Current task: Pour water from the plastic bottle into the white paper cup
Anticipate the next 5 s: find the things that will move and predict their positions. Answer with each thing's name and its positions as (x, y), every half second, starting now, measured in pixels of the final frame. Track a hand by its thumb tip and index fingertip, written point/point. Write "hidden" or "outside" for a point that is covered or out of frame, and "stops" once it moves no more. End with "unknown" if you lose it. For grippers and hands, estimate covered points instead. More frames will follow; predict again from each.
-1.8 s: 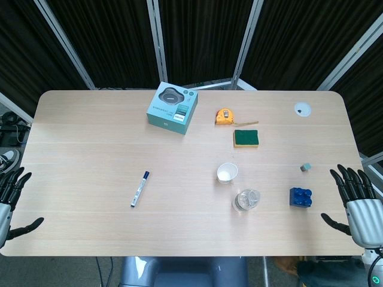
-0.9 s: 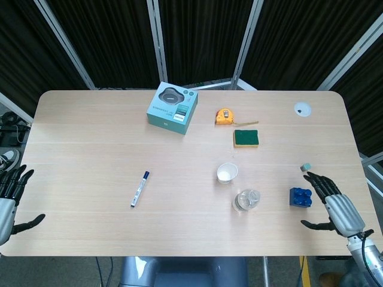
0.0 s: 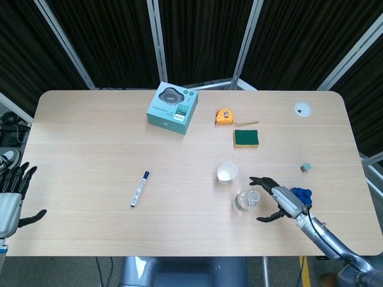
clear plastic bottle: (246, 200) (246, 200) (246, 200) (248, 200) (258, 186) (268, 170) (273, 160) (265, 159) (262, 157) (262, 154) (263, 152)
right robot hand: (257, 219)/(250, 184) (245, 218)/(238, 185) (240, 214)/(236, 193) (239, 210)/(238, 196) (245, 196)/(246, 180) (262, 180)/(261, 161) (272, 170)/(269, 150) (267, 169)/(262, 148) (259, 166)/(254, 146) (258, 164)/(252, 144) (259, 162)/(253, 142)

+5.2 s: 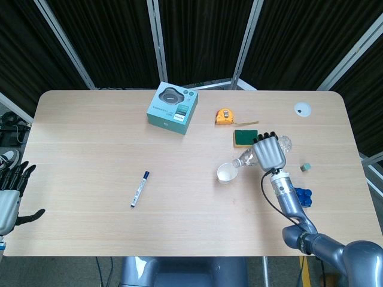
clear plastic bottle: (264, 152) (266, 150) (267, 149) (267, 150) (264, 153) (264, 165) (262, 186) (247, 207) (240, 210) (242, 209) (242, 207)
right robot hand: (260, 162)/(254, 142) (262, 161)/(256, 140) (263, 160)/(257, 139) (262, 160)/(258, 138) (258, 163)/(258, 141) (253, 175)/(257, 155) (250, 198)/(251, 182) (237, 220)/(234, 203) (233, 222)/(229, 205) (235, 221)/(231, 201) (238, 222)/(230, 195)

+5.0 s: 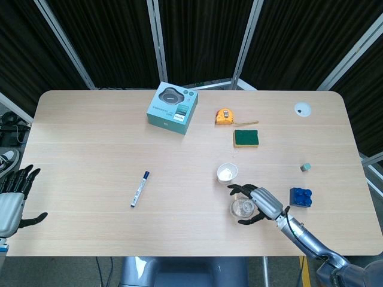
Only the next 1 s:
right robot hand: (238, 222)/(230, 195) (249, 221)/(240, 181) (267, 218)/(257, 179)

